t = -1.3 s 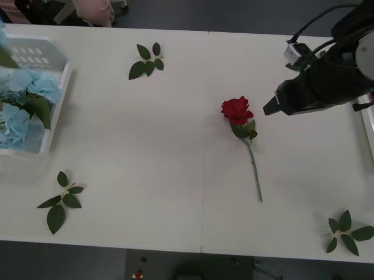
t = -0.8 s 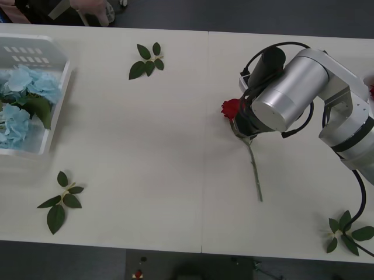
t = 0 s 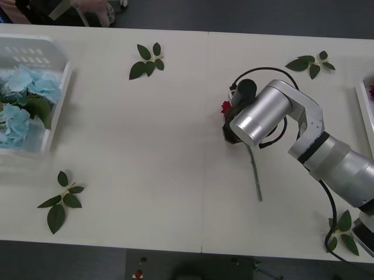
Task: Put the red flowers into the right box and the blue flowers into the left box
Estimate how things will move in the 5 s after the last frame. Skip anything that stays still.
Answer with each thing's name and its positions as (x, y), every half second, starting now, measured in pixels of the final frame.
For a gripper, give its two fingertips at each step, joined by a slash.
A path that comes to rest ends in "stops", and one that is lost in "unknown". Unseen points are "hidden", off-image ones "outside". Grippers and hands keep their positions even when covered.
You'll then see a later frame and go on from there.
red rose: (243, 138) (240, 138) (244, 134) (338, 86) hidden hidden hidden hidden (356, 110) stops
left gripper: outside (136, 107)/(148, 141) (147, 122)/(159, 164) (154, 127)/(165, 173) stops
right gripper: (228, 140)/(248, 133) (232, 137)/(241, 133) (238, 133)/(244, 129) outside outside outside outside outside (349, 101)/(362, 76) (340, 125)/(341, 94) (334, 141)/(327, 106)

